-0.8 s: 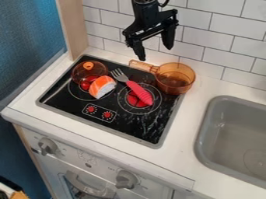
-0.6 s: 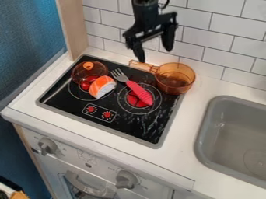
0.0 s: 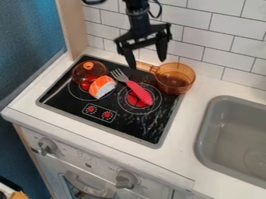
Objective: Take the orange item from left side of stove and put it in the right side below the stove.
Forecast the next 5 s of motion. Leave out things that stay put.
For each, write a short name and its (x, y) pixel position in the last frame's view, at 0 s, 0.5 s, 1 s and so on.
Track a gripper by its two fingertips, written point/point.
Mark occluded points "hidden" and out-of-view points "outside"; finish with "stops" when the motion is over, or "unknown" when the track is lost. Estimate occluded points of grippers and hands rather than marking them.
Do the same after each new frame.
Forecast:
salmon sushi toy: (103, 87) (103, 87) (103, 87) (103, 87) (103, 87) (102, 87) (103, 87) (111, 79) (134, 95) (158, 119) (173, 133)
black robot gripper: (133, 69)/(162, 61) (106, 60)/(134, 60) (90, 65)/(115, 71) (83, 74)/(106, 82) (81, 81)/(104, 88) (87, 84)/(110, 94) (92, 85)/(112, 95) (102, 78)/(120, 88) (123, 94)/(142, 105) (147, 116)/(165, 130) (162, 130)/(180, 145)

